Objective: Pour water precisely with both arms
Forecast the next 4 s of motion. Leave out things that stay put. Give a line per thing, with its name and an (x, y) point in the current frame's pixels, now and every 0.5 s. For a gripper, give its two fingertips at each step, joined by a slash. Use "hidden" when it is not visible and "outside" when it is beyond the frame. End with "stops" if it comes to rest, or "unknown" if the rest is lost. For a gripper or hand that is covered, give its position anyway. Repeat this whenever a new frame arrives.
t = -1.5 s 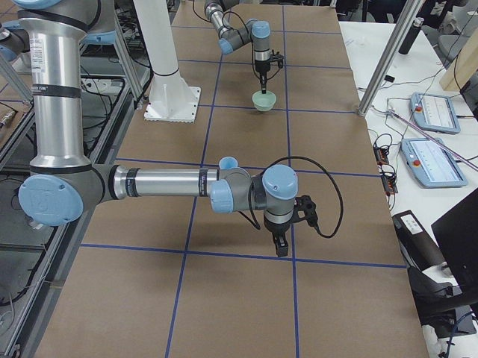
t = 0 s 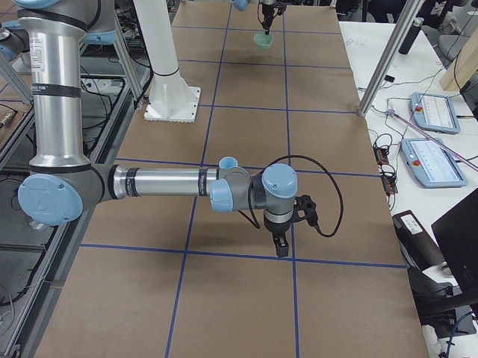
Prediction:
robot's left gripper: (267, 35)/(267, 35) (268, 36)/(268, 36) (269, 36)/(268, 36) (278, 21)/(273, 26) (283, 1)/(278, 7) outside outside outside outside

